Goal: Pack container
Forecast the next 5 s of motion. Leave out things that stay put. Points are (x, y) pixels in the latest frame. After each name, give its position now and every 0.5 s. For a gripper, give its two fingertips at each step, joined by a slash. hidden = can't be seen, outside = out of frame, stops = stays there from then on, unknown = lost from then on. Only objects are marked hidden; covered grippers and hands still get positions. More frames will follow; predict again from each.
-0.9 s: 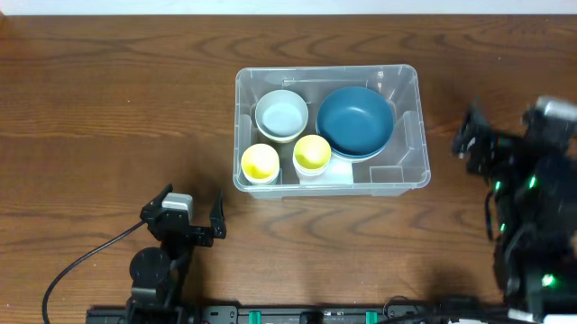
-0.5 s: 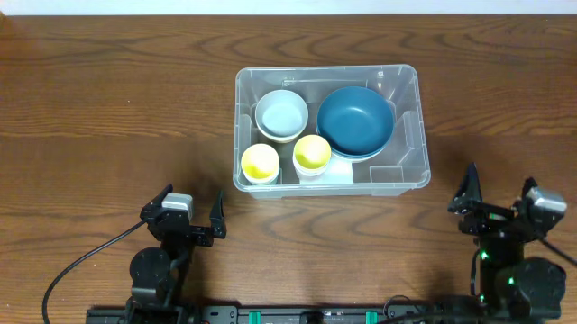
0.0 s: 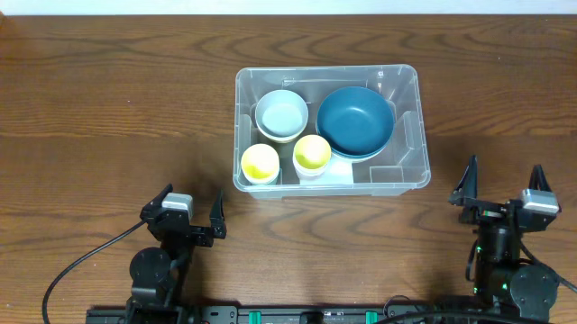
robot's right gripper: (473, 155)/(535, 165) (454, 163)/(511, 170) (436, 174)/(488, 178) (432, 178)/(484, 179) (428, 181)/(479, 181) (427, 181)/(478, 181) (429, 180)/(480, 180) (424, 180)/(475, 179) stops

